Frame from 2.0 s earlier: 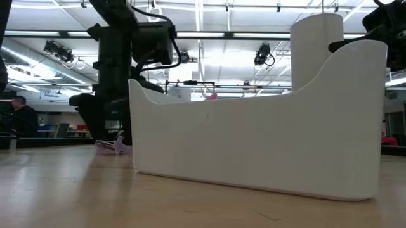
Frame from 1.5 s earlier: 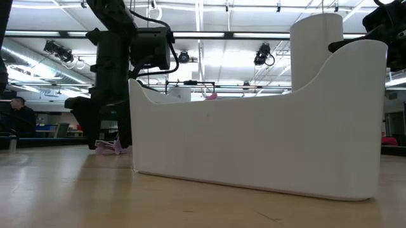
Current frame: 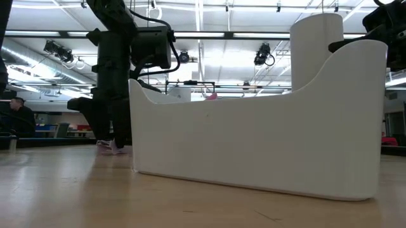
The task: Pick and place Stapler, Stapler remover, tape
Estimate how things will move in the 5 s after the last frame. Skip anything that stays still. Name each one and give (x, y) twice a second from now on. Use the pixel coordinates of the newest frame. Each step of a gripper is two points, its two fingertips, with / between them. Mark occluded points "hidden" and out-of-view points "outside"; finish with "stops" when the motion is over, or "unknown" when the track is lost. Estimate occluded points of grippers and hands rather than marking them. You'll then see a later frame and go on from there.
light purple stapler: (116, 148) (116, 148) (116, 148) (116, 148) (117, 148) (124, 140) hidden (175, 75) (192, 54) (207, 16) (224, 31)
robot's left gripper: (104, 149)/(119, 148) (104, 149)/(119, 148) (103, 149)/(118, 148) (104, 149)/(118, 148) (106, 149)/(116, 148) (113, 142)/(122, 141) (143, 107)/(151, 102) (168, 79)/(176, 72) (188, 61)/(188, 51) (204, 26)/(200, 12) (219, 55)/(215, 40)

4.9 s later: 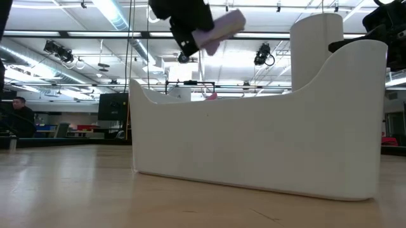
light purple stapler: (217, 32) (250, 27) hidden hidden hidden hidden hidden hidden hidden hidden hidden
robot's left gripper: (215, 46)/(210, 30) (246, 40)/(241, 21) (264, 21)/(260, 0) (265, 29)/outside (261, 25)/outside (202, 62)/(195, 37) (143, 82)/(135, 67) (97, 75)/(83, 65) (76, 69)/(60, 59) (11, 92)/outside outside

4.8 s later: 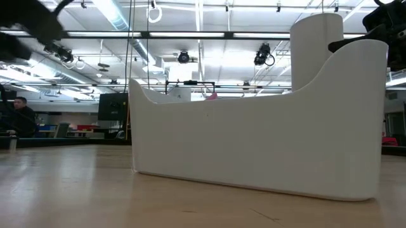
green tape roll: hidden hidden hidden hidden hidden hidden hidden hidden hidden (18, 88) (78, 79)
robot's left gripper: outside outside outside outside outside outside outside outside outside outside (78, 75)/(73, 70)

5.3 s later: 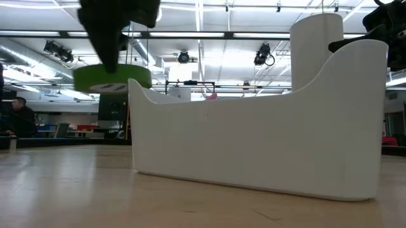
green tape roll: (112, 79) (140, 84) (162, 73) (180, 62) (187, 67) (191, 78) (193, 87) (192, 87) (193, 91) (194, 98) (195, 105)
robot's left gripper: (112, 77)/(111, 72) (147, 83)/(149, 80) (165, 73)/(167, 71) (189, 55)/(191, 51) (193, 60)/(196, 56) (199, 72)/(202, 68) (198, 79)/(201, 74) (197, 78)/(199, 73) (198, 82)/(200, 78) (197, 94)/(200, 90) (197, 101)/(200, 97)

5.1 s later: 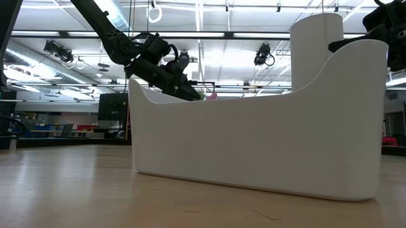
robot's left gripper: (197, 101)/(200, 97) (199, 101)/(201, 97) (196, 105)/(201, 97) (201, 96)/(207, 84) (195, 106)/(202, 95) (191, 109)/(198, 98) (189, 88)/(195, 77) (189, 86)/(192, 81) (187, 99)/(189, 97) (182, 113)/(184, 111) (176, 117)/(179, 116)

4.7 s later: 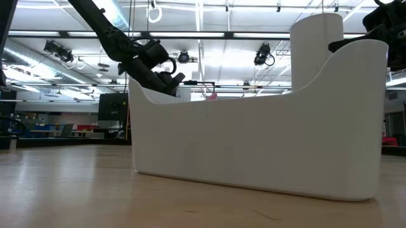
robot's left gripper: (180, 115)/(182, 113) (178, 115)/(181, 113) (187, 98)/(189, 97) (190, 93)/(192, 92) (198, 89)/(200, 88) (208, 73)/(210, 72) (214, 63)/(216, 61) (207, 70)/(209, 69) (201, 64)/(201, 63) (184, 59)/(184, 59) (163, 68)/(163, 68)

